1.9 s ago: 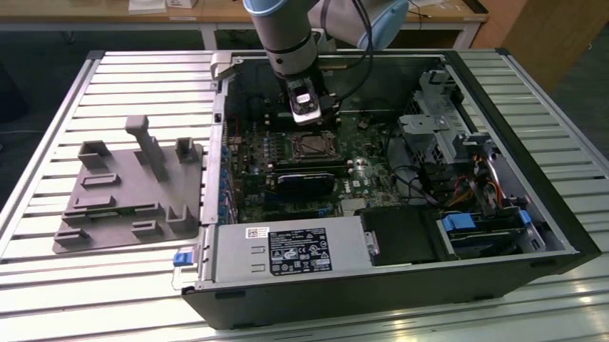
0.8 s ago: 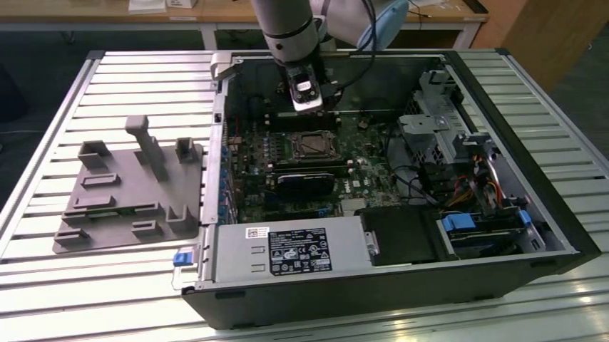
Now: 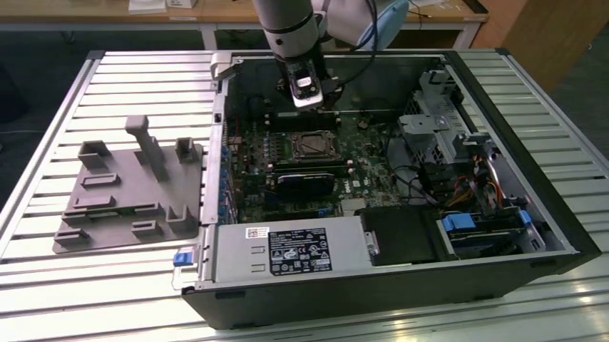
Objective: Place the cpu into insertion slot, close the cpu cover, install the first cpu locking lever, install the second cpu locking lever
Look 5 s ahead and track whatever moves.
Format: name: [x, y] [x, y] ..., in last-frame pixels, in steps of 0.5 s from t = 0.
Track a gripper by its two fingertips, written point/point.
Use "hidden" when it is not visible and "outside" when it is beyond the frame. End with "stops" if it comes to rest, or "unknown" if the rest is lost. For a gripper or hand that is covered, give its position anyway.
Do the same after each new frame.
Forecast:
gripper: [318, 123]/[318, 123] [315, 124]/[315, 124] [314, 127]/[314, 127] [314, 131]/[314, 131] [314, 135]/[314, 135] [313, 138]/[313, 138] stops

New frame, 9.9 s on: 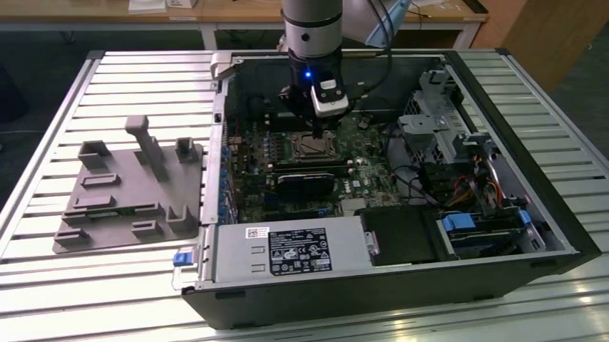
gripper: [318, 140]/[318, 140] [318, 140]/[318, 140] [319, 143]/[319, 143] [318, 147]/[318, 147] [316, 149]/[316, 149] [315, 151]/[315, 151] [314, 152]/[313, 152] [311, 154]/[311, 154] [307, 157]/[307, 157] stops

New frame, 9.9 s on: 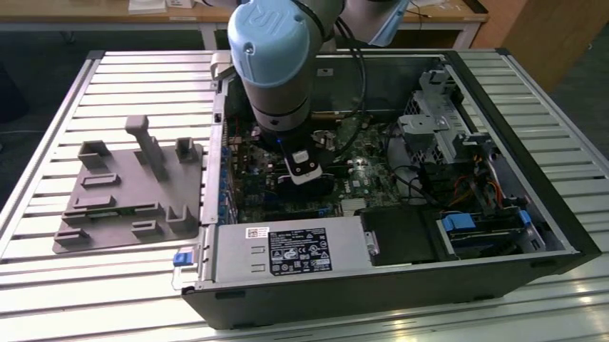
gripper: [293, 163]/[293, 163] [292, 164]/[292, 164] [292, 163]/[292, 163] [292, 161]/[292, 161] [292, 160]/[292, 160] [292, 159]/[292, 159] [292, 155]/[292, 155] [292, 150]/[292, 150] stops

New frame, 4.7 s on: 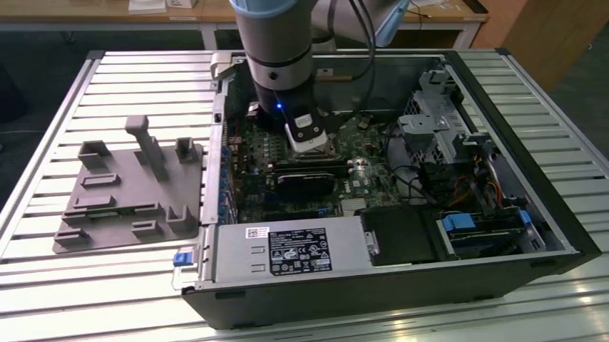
gripper: [294, 149]/[294, 149] [298, 150]/[298, 150] [304, 149]/[304, 149] [308, 149]/[308, 149] [308, 151]/[308, 151] [306, 155]/[306, 155] [302, 158]/[302, 158] [298, 160]/[298, 160] [296, 161]/[296, 161] stops

